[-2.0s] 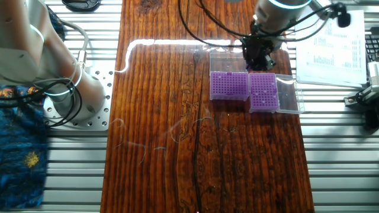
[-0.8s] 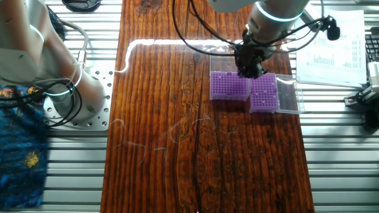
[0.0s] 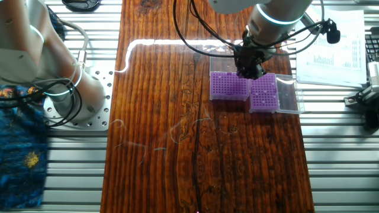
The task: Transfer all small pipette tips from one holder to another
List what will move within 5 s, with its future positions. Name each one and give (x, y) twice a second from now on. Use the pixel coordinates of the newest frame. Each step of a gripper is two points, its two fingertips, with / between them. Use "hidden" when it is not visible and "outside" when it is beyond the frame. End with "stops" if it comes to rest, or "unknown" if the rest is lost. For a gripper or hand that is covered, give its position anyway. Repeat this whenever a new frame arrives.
gripper: (241, 76)/(241, 77) (241, 77)/(241, 77) (241, 77)/(241, 77) (241, 77)/(241, 77) (241, 77)/(241, 77) (241, 77)/(241, 78) (240, 76)/(241, 78) (238, 70)/(246, 81) (252, 70)/(260, 79) (266, 79)/(274, 87) (273, 84)/(277, 88)

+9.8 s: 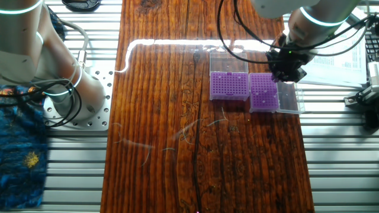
small clear pipette tip: (272, 81) (272, 79) (270, 80) (269, 80) (263, 79) (251, 77) (239, 76) (233, 76) (232, 77) (230, 78) (229, 79)
gripper: (275, 81)/(276, 82) (273, 79)/(274, 79) (270, 79)/(270, 80) (269, 79)/(270, 80) (270, 79)/(270, 80) (258, 79)/(259, 79) (242, 75)/(242, 76) (236, 76)/(237, 77) (235, 77)/(235, 77) (232, 78)/(233, 78) (232, 79)/(233, 79)

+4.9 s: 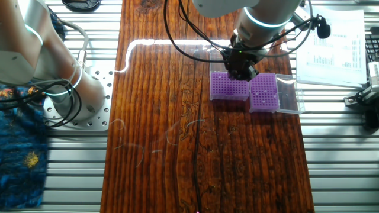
small clear pipette tip: (229, 79) (229, 80) (229, 80) (229, 80) (228, 80) (226, 80) (223, 79) stops
gripper: (232, 79)/(233, 79) (232, 80)/(232, 81) (232, 81)/(233, 81) (232, 81)/(232, 81) (230, 80)/(231, 80) (224, 81)/(225, 81) stops

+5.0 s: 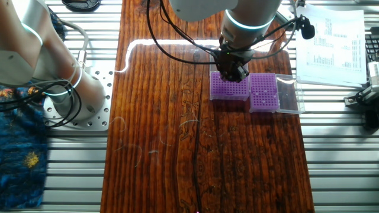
gripper: (225, 80)/(225, 80) (225, 80)/(226, 80) (226, 80)/(227, 81) (226, 81)/(226, 81) (224, 79)/(228, 83) (226, 79)/(230, 83) (241, 81)/(241, 81) (246, 84)/(246, 84) (249, 87)/(249, 87) stops

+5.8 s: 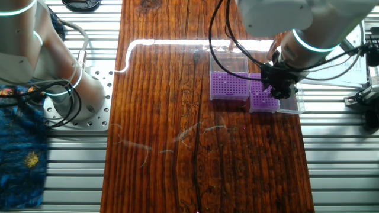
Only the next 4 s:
gripper: (266, 91)/(270, 96) (266, 91)/(269, 96) (265, 91)/(269, 96) (267, 93)/(267, 93) (265, 90)/(268, 94) (265, 90)/(268, 95) (266, 92)/(267, 93) (267, 90)/(267, 91) (267, 85)/(267, 85)

